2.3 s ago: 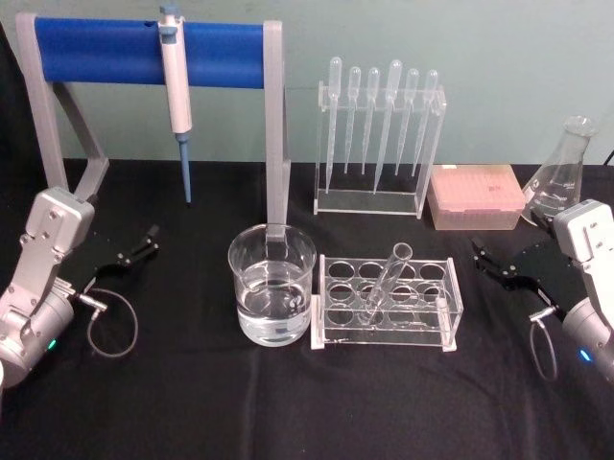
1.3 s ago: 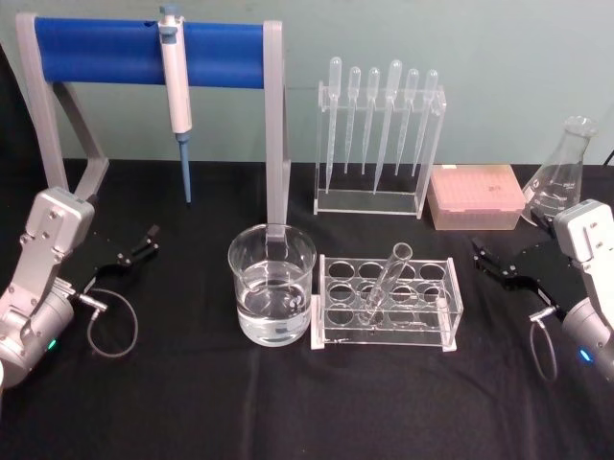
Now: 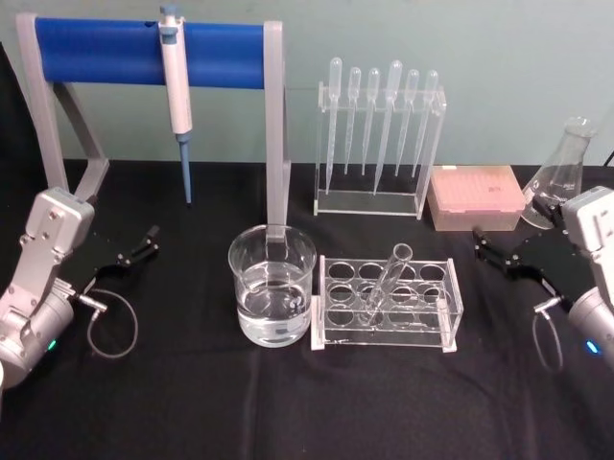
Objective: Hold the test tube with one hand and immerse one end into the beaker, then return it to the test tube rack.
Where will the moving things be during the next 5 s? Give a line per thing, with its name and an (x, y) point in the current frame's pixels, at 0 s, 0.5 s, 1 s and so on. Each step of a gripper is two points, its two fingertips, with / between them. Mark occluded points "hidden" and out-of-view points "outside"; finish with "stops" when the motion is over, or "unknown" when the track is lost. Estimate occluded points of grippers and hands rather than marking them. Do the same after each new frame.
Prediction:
glass test tube: (386, 283) (386, 283) (386, 283) (386, 283) (386, 283) (386, 283) (386, 283) (388, 274) (391, 263) (393, 246) (390, 215)
robot's right gripper: (478, 235)/(534, 205) (459, 263)/(508, 223) (430, 323)/(462, 270) (408, 320)/(430, 262) (385, 304)/(404, 247) (371, 294)/(391, 238) (373, 290)/(389, 242) (378, 276)/(386, 254) (382, 272)/(387, 258) (383, 227)/(388, 213) (378, 200)/(381, 186)

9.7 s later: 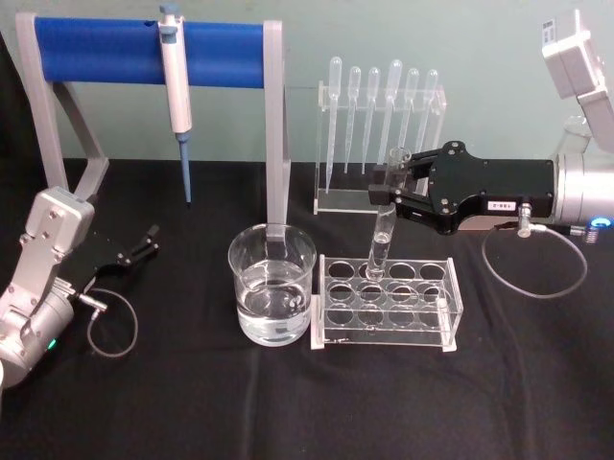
glass test tube: (387, 213) (387, 213) (340, 167) (293, 172) (282, 200) (278, 232) (279, 251) (281, 258) stops
robot's right gripper: (375, 197)/(378, 183) (375, 196)/(378, 182) (330, 144)/(333, 129) (275, 151)/(277, 136) (264, 191)/(266, 177) (260, 231)/(263, 217) (263, 245)/(267, 231) (265, 255)/(269, 241) stops

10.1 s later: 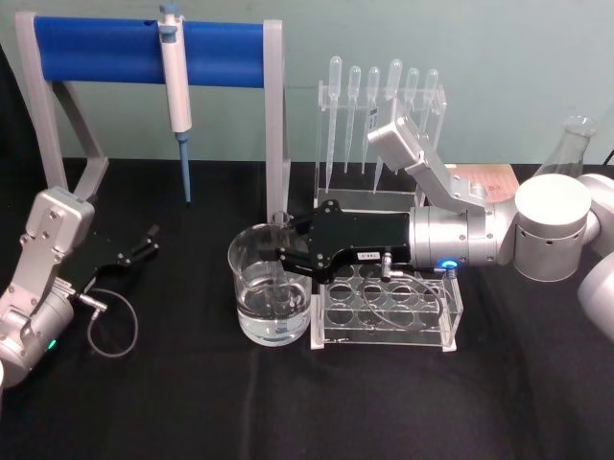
glass test tube: (281, 262) (281, 262) (281, 262) (281, 262) (281, 256) (280, 229) (308, 193) (361, 203) (395, 236) (394, 251) (393, 259)
robot's right gripper: (265, 255)/(269, 241) (265, 255)/(269, 241) (265, 255)/(269, 241) (265, 255)/(269, 241) (265, 255)/(269, 241) (264, 232)/(268, 218) (289, 168)/(293, 151) (367, 182)/(372, 165) (385, 227)/(390, 212) (382, 237)/(387, 222) (383, 251)/(388, 236)

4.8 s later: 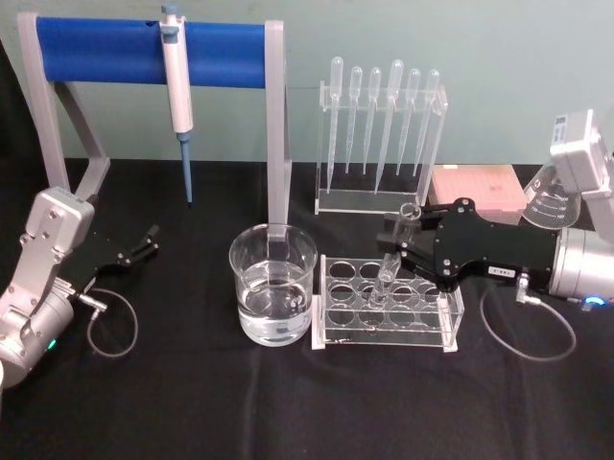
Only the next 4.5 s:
glass test tube: (393, 256) (393, 263) (392, 269) (390, 279) stops
robot's right gripper: (383, 245)/(388, 230) (384, 257)/(389, 242) (383, 263)/(389, 249) (379, 268)/(389, 243) (379, 263)/(401, 211) (453, 175)/(506, 134) (485, 192)/(550, 171) (479, 211)/(542, 190) stops

